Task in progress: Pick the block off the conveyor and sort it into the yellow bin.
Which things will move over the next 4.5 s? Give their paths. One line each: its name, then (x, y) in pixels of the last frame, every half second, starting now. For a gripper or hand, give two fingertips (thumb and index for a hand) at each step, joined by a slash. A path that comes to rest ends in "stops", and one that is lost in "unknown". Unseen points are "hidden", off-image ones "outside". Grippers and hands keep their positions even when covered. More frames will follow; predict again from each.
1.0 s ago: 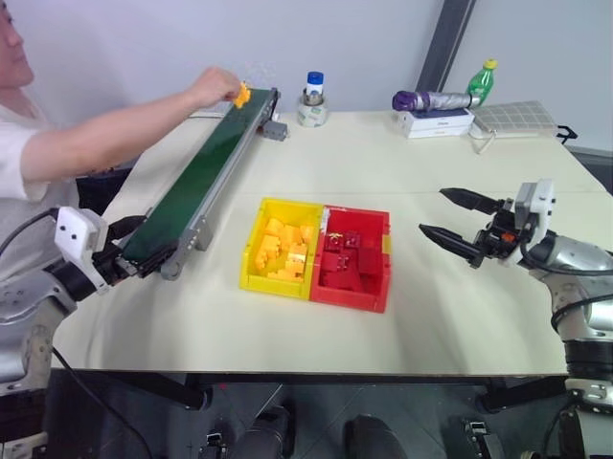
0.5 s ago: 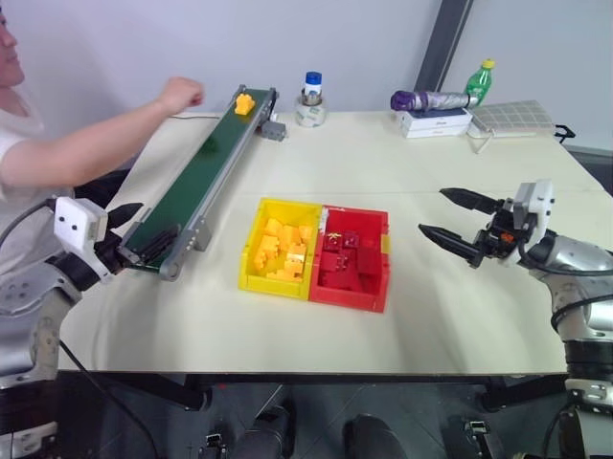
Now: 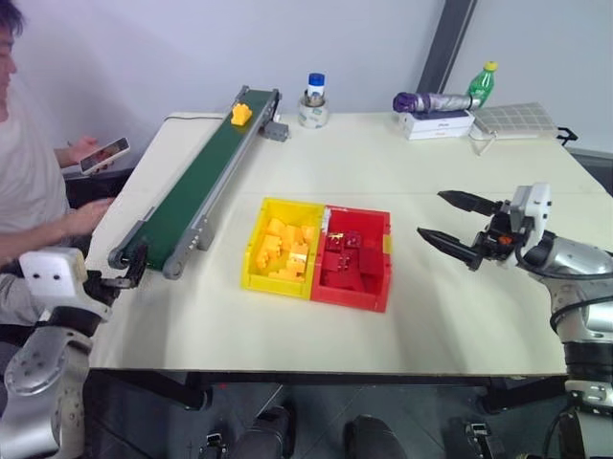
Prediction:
yellow toy block: (241, 115) (234, 125) (225, 137) (217, 149) (206, 163) (195, 180) (183, 196) (170, 206) (197, 201) (277, 212)
left gripper: (91, 236)/(145, 244) (91, 234)/(145, 236) (101, 231)/(152, 235) (105, 229)/(155, 234) (115, 219)/(161, 225) (124, 201)/(167, 210) (133, 183)/(173, 194) (150, 195)/(180, 202) (191, 190)/(216, 200) (277, 200)/(295, 212)
right gripper: (438, 193)/(417, 229) (437, 194)/(416, 230) (436, 195)/(416, 231) (435, 196)/(416, 233) (434, 198)/(415, 234) (433, 199)/(413, 236) (431, 201)/(412, 238) (432, 204)/(412, 241) stops
hand on the right: (111, 200)/(114, 205) (102, 216)/(103, 223) outside outside outside outside outside outside outside outside

